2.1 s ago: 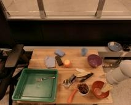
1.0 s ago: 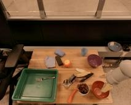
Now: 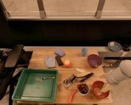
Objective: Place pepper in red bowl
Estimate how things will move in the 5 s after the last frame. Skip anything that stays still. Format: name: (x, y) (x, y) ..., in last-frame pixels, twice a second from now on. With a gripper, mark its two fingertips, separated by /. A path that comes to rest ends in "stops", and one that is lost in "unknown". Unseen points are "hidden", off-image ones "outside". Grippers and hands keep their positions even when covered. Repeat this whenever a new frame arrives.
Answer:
robot's right gripper: (102, 92)/(99, 78) (100, 91)/(97, 77) (95, 90)/(89, 75) (89, 89)/(82, 74) (87, 91)/(79, 76) (84, 93)/(75, 79) (80, 96)/(70, 83) (78, 100)/(68, 88) (77, 103)/(68, 90) stops

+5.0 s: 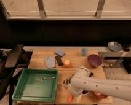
orange carrot-shaped pepper: (73, 95) (73, 95) (72, 96) (72, 96) (73, 96) (71, 95) (73, 88) (80, 78) (85, 72) (87, 72) (94, 73)
white cup of grapes: (83, 89) (83, 89) (84, 89) (85, 89) (88, 91) stops
robot's right gripper: (77, 102)/(68, 90) (76, 102)/(68, 90) (76, 103)/(68, 90) (75, 101)/(69, 92) (72, 97)/(72, 96) (70, 96)/(69, 95) (71, 91)/(70, 90) (79, 76)/(79, 76) (84, 72)/(84, 71) (86, 72)/(85, 71) (94, 73)/(94, 72)

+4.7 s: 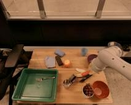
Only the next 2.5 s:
orange carrot-shaped pepper: (90, 72) (97, 74) (102, 80) (104, 85) (103, 87) (102, 88)
robot's right gripper: (89, 72)/(89, 71) (97, 74)/(96, 73) (104, 79)/(104, 78) (106, 85)/(106, 84) (105, 90)/(104, 83) (104, 93)/(102, 80)

